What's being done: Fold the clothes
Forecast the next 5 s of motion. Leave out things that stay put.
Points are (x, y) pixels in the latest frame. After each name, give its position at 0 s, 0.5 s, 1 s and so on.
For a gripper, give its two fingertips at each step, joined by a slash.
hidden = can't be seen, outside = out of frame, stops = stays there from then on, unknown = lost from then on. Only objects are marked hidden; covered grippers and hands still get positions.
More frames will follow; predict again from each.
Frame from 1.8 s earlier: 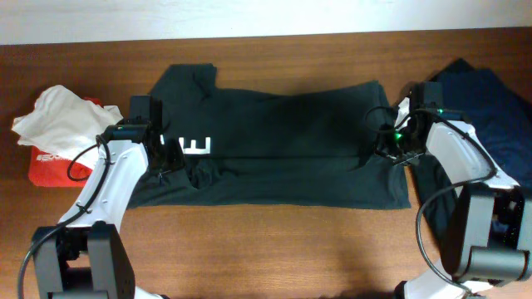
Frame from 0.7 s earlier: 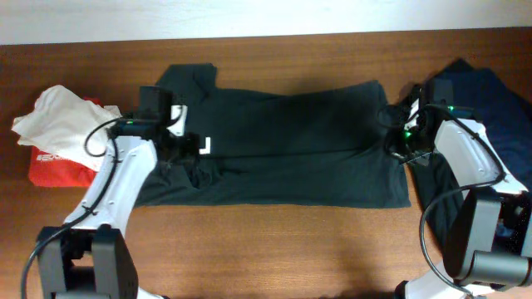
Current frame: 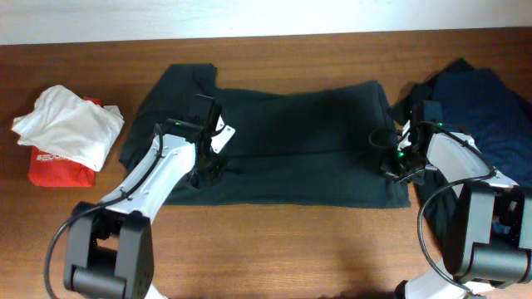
robot's left gripper: (197, 157)/(215, 168) (200, 157)/(200, 157) (175, 134)/(183, 134) (164, 106)/(192, 108) (154, 49)/(182, 51) (162, 63)/(187, 65) (175, 75)/(175, 75) (176, 77)/(176, 77) (177, 84)/(177, 84) (177, 86)/(177, 86) (173, 77)/(173, 77)
robot's right gripper: (385, 175)/(388, 176) (385, 175)/(388, 176) (385, 175)/(388, 176) (387, 149)/(400, 153) (385, 128)/(413, 136) (384, 129)/(413, 138) (385, 119)/(413, 127) (368, 83)/(394, 88) (361, 78)/(387, 82) (370, 85)/(378, 86) (376, 94)/(376, 94)

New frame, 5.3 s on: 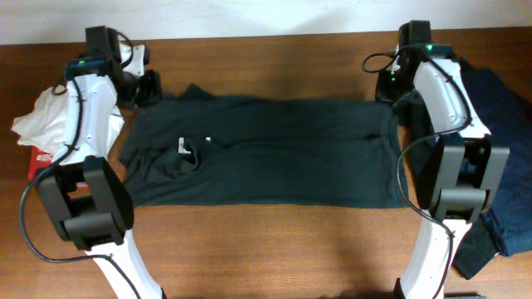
dark green T-shirt: (262, 151) (262, 166) (263, 175) stops
robot's left gripper: (159, 95)/(159, 95) (146, 125)/(146, 125) (136, 153)/(136, 153) (137, 173)/(137, 173) (129, 171)/(141, 167) (168, 137)/(187, 135) (172, 139)/(193, 136) (180, 139)/(199, 136) (187, 140)/(192, 139) (181, 140)/(199, 138) (197, 144)/(197, 144)
robot's right gripper: (388, 100)/(389, 100) (400, 126)/(400, 126) (405, 149)/(406, 149) (399, 169)/(405, 169) (396, 179)/(413, 183) (386, 199)/(402, 203) (392, 173)/(410, 178) stops

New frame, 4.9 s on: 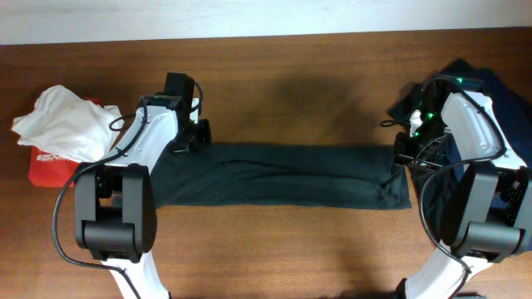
dark green T-shirt: (263, 175) (263, 175) (263, 175) (263, 175) (263, 175) (263, 175) (263, 175) (263, 175) (262, 176) (259, 174) (247, 171)
robot's left gripper: (197, 143)/(197, 143) (185, 142)/(203, 139) (198, 156)/(201, 155) (193, 151)/(200, 149) (194, 156)/(199, 154) (211, 170)/(211, 170) (186, 156)/(205, 156) (117, 136)/(152, 125) stops
robot's right gripper: (392, 172)/(410, 178) (392, 172)/(410, 178) (392, 172)/(410, 178) (392, 172)/(410, 178) (392, 173)/(410, 178) (392, 173)/(410, 179) (391, 173)/(411, 179) (379, 177)/(407, 179) (382, 179)/(389, 179) (394, 157)/(394, 157) (324, 146)/(324, 146)

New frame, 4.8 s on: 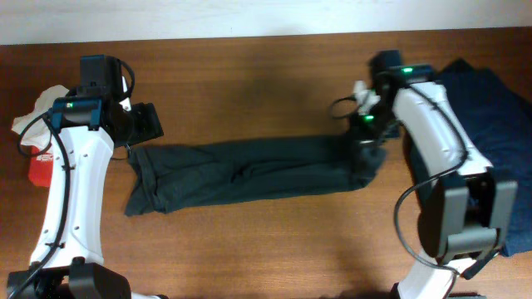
dark green T-shirt: (254, 171) (237, 172) (233, 172) (233, 172) (233, 172) (233, 172) (230, 169) (225, 165) (229, 162) (235, 161) (241, 161)
robot's left gripper: (116, 137)/(151, 126) (116, 138)/(151, 127) (116, 138)/(151, 128) (113, 144)/(154, 132) (132, 164)/(172, 156) (138, 179)/(171, 175) (155, 179)/(155, 179) (134, 145)/(134, 145) (219, 139)/(219, 139) (238, 148)/(238, 148) (254, 148)/(277, 151)
robot's right gripper: (357, 145)/(357, 145) (297, 153)/(298, 153) (264, 163)/(283, 159) (292, 155)/(315, 151) (336, 157)/(365, 154) (339, 165)/(368, 162) (340, 165)/(369, 162) (370, 158)/(400, 160) stops

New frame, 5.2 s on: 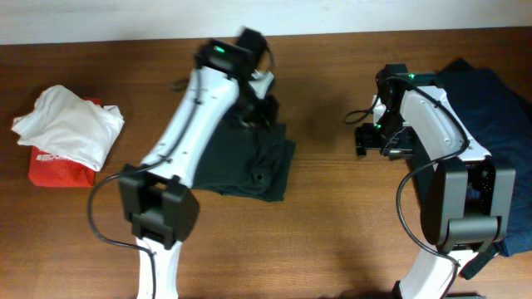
dark green T-shirt: (244, 160) (243, 161) (243, 161) (243, 162) (244, 162) (244, 162) (244, 162) (244, 162) (244, 162) (257, 160) (265, 159)
robot's left gripper: (247, 128)/(271, 130) (177, 109)/(201, 104) (173, 114)/(198, 108) (173, 115)/(198, 109) (173, 116)/(198, 110) (173, 117)/(199, 111) (173, 117)/(199, 111) (173, 119)/(199, 113) (173, 119)/(199, 113) (173, 120)/(198, 113) (199, 123)/(224, 120)
robot's right gripper: (358, 158)/(387, 159) (285, 162)/(301, 159) (256, 180)/(272, 172) (282, 186)/(282, 185) (282, 189)/(297, 189) (288, 144)/(296, 143) (275, 150)/(275, 150) (309, 149)/(309, 149) (284, 128)/(285, 128) (301, 147)/(301, 147) (341, 119)/(346, 119)

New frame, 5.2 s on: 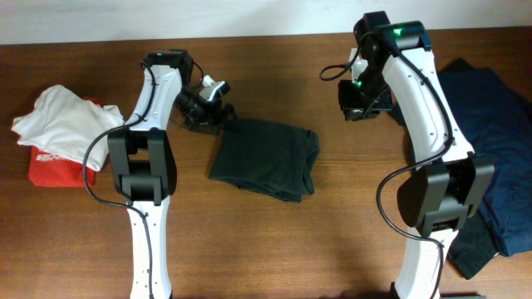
dark green T-shirt: (265, 159) (272, 164) (182, 140) (92, 115) (73, 117) stops
robot's left gripper: (218, 130)/(239, 129) (250, 138)/(250, 138) (146, 109)/(147, 109) (36, 88)/(37, 88) outside/(19, 97) (34, 93)/(61, 82) (175, 89)/(212, 93) (186, 146)/(222, 151) (156, 135)/(202, 144) (135, 162)/(187, 173) (135, 163)/(187, 173)
robot's right gripper: (347, 118)/(352, 119) (348, 120)/(353, 120) (358, 119)/(363, 119) (363, 119)/(368, 119) (364, 120)/(369, 120) (348, 117)/(380, 118) (345, 123)/(385, 124) (360, 143)/(399, 149) (374, 169)/(418, 169) (384, 182)/(431, 180) (381, 172)/(427, 169)

